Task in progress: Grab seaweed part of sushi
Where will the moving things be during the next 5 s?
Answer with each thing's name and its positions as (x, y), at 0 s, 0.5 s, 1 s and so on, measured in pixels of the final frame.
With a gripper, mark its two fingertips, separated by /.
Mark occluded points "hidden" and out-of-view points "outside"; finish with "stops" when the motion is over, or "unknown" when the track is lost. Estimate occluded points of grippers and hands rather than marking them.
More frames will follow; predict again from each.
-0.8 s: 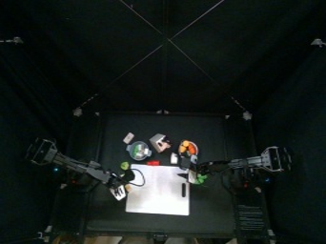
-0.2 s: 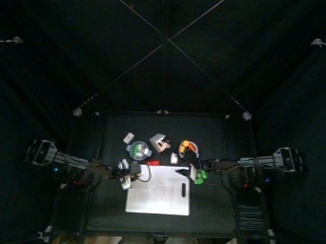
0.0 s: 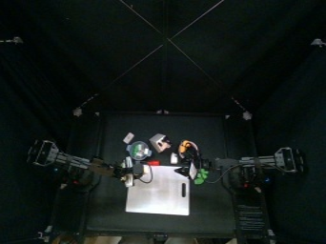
yellow toy sushi piece: (142, 171) (150, 167) (157, 164) (160, 166) (162, 167) (162, 164) stops
left gripper: (143, 174)/(143, 168) (151, 170)/(151, 165) (158, 167)/(158, 162) (160, 168)/(160, 163) (162, 169)/(163, 164) stops
right gripper: (174, 171)/(174, 170) (167, 169)/(170, 165) (165, 169)/(167, 164) (159, 169)/(162, 163) (158, 168)/(160, 162) (159, 167)/(160, 160) (162, 166)/(162, 161) (164, 166)/(164, 161) (162, 165)/(163, 161) stops

